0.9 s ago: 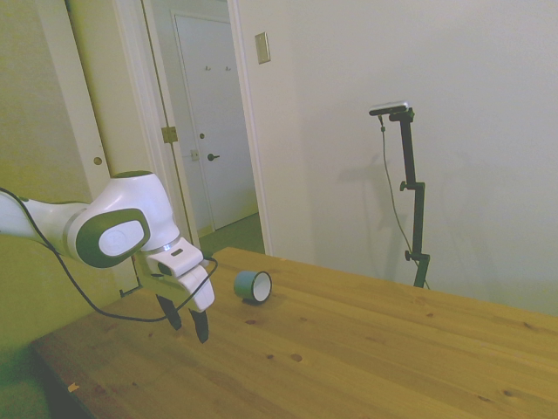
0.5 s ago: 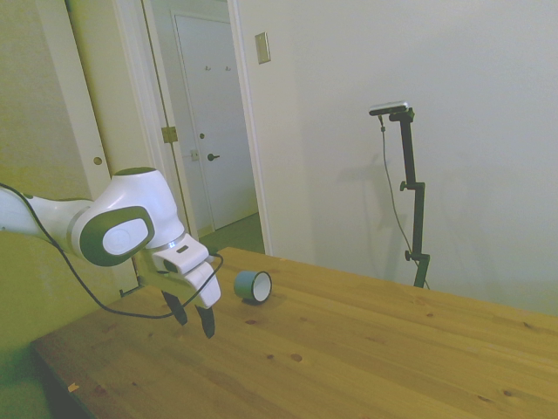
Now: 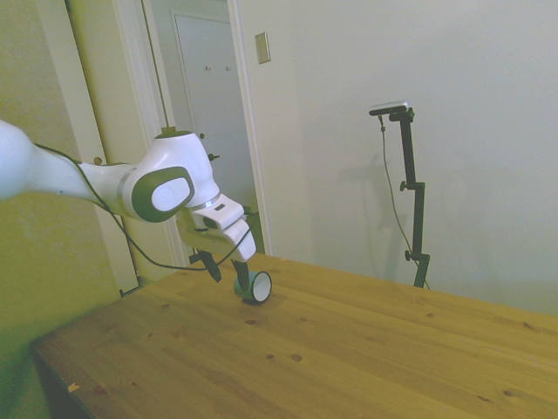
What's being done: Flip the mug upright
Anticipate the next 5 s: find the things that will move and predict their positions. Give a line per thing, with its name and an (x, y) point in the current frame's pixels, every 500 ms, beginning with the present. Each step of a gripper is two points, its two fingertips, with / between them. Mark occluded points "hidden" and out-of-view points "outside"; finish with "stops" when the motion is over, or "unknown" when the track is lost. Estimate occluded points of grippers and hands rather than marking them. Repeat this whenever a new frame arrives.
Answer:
gripper: (249, 287)/(226, 277) (271, 273)/(249, 265) (276, 274)/(252, 264) (270, 280)/(246, 266) (269, 283)/(246, 267) (257, 284)/(237, 265) (247, 283)/(229, 264) (246, 283)/(228, 263) (248, 283)/(235, 269) (249, 280)/(244, 275) (247, 272)/(247, 272)

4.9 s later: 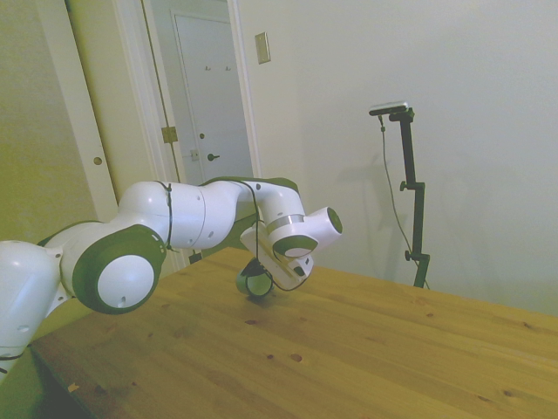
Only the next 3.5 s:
teal enamel mug: (255, 282) (251, 271) (245, 276) (243, 282) (245, 294) (247, 300) stops
gripper: (247, 275)/(247, 275) (244, 262)/(244, 262) (235, 271)/(235, 271) (232, 276)/(232, 276) (236, 290)/(236, 290) (238, 295)/(238, 295) (235, 296)/(235, 296) (239, 295)/(230, 293)

